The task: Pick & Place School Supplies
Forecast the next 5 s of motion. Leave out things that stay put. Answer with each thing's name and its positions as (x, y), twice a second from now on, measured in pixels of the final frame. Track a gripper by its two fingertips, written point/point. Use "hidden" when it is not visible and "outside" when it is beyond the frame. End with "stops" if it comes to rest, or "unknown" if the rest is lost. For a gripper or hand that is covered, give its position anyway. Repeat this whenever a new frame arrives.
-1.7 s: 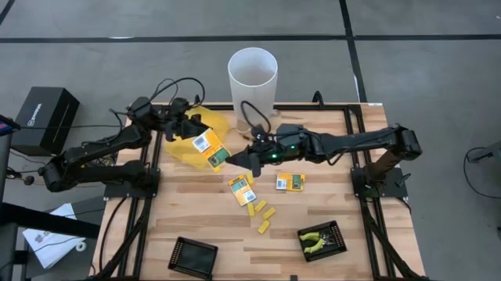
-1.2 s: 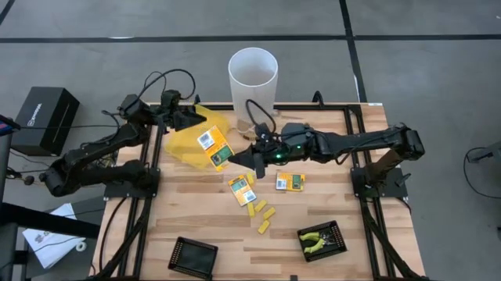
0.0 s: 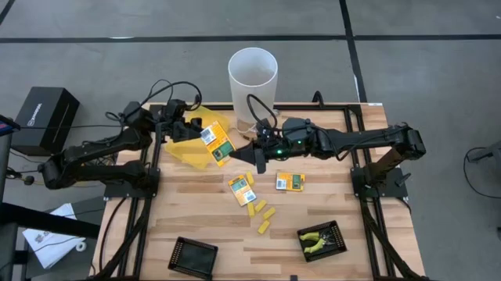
yellow-orange blister pack: (218, 144) (219, 141) (215, 139) (208, 136) (208, 126) (196, 124) (200, 139) stops
robot's left gripper: (208, 134)/(201, 135) (212, 136)/(207, 137) (214, 138)/(213, 138) (200, 137)/(199, 138) (208, 125)/(208, 126) (192, 126)/(193, 127) (191, 126)/(195, 129) (201, 124)/(204, 126) (222, 166)/(223, 169) (229, 180)/(232, 184) (229, 176)/(232, 180)
robot's right gripper: (230, 153)/(230, 153) (230, 152)/(230, 152) (230, 152)/(230, 152) (234, 143)/(235, 140) (241, 143)/(242, 141) (241, 144)/(242, 141) (241, 146)/(242, 143) (241, 147)/(242, 144) (241, 143)/(242, 139) (242, 149)/(242, 145) (242, 151)/(242, 147)

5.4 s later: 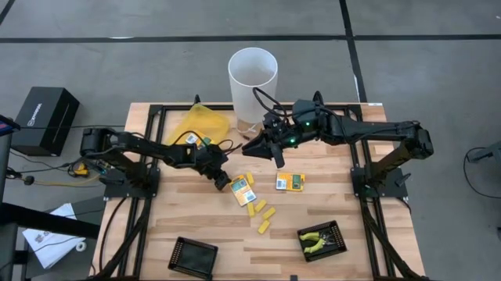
yellow-orange blister pack: (242, 190) (242, 190) (242, 190) (242, 190) (242, 190) (243, 191) (246, 191) (251, 183) (236, 158) (213, 127) (203, 131)
robot's left gripper: (229, 178)/(232, 182) (229, 179)/(232, 183) (229, 177)/(232, 181) (235, 180)/(238, 184) (236, 178)/(239, 182) (237, 181)/(241, 185) (239, 183)/(239, 184) (249, 172)/(249, 172) (226, 152)/(226, 152) (203, 117)/(203, 117) (196, 128)/(197, 128)
robot's right gripper: (243, 152)/(242, 149) (243, 154)/(243, 150) (243, 154)/(242, 150) (245, 158)/(243, 154) (246, 161)/(244, 157) (247, 163)/(245, 159) (247, 162)/(245, 158) (246, 156)/(243, 151) (245, 142)/(242, 137) stops

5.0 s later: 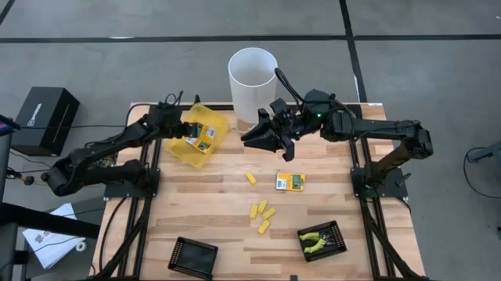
yellow-orange blister pack: (290, 182) (290, 182) (290, 182) (290, 182) (290, 182) (290, 182) (289, 182) (287, 181) (259, 168) (245, 147) (243, 140)
robot's left gripper: (196, 128)/(197, 128) (202, 126)/(205, 126) (209, 121)/(209, 123) (211, 126)/(211, 128) (212, 127)/(211, 130) (212, 128)/(211, 130) (212, 128)/(211, 130) (212, 130)/(212, 131) (212, 127)/(212, 130) (212, 132)/(214, 134) (220, 129)/(221, 129)
robot's right gripper: (244, 143)/(241, 138) (244, 143)/(241, 139) (268, 144)/(269, 140) (301, 179)/(305, 177) (303, 186)/(307, 185) (300, 178)/(308, 177) (297, 180)/(304, 179) (294, 176)/(294, 175) (267, 160)/(267, 160) (255, 139)/(255, 139) (253, 129)/(253, 129)

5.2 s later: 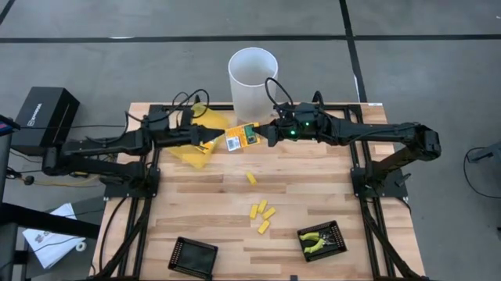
yellow-orange blister pack: (243, 137) (242, 136) (240, 135) (223, 135) (205, 133) (193, 130) (206, 138) stops
robot's left gripper: (225, 131)/(225, 131) (232, 137)/(233, 137) (233, 136)/(233, 137) (215, 133)/(215, 134) (198, 130)/(199, 130) (193, 131)/(194, 131) (191, 127)/(196, 127) (213, 157)/(213, 159) (239, 177)/(239, 177) (249, 180)/(249, 180) (249, 177)/(249, 177)
robot's right gripper: (253, 128)/(253, 128) (252, 128)/(252, 128) (251, 129)/(251, 129) (257, 128)/(259, 126) (260, 128)/(261, 126) (259, 134)/(260, 132) (259, 135)/(260, 132) (259, 133)/(260, 130) (259, 141)/(260, 139) (260, 146)/(261, 143) (260, 148)/(261, 145)

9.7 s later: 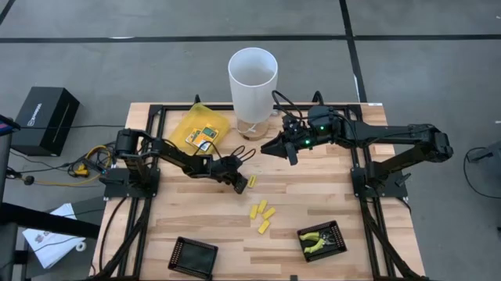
robot's left gripper: (244, 184)/(244, 184) (248, 175)/(248, 175) (247, 162)/(247, 162) (229, 141)/(229, 141) (220, 133)/(220, 133) stops
robot's right gripper: (261, 151)/(261, 148) (261, 151)/(261, 148) (261, 173)/(262, 171) (257, 177)/(257, 176) (252, 185)/(252, 185) (252, 180)/(252, 180) (251, 183)/(251, 183) (251, 183)/(251, 183) (253, 183)/(253, 183) stops

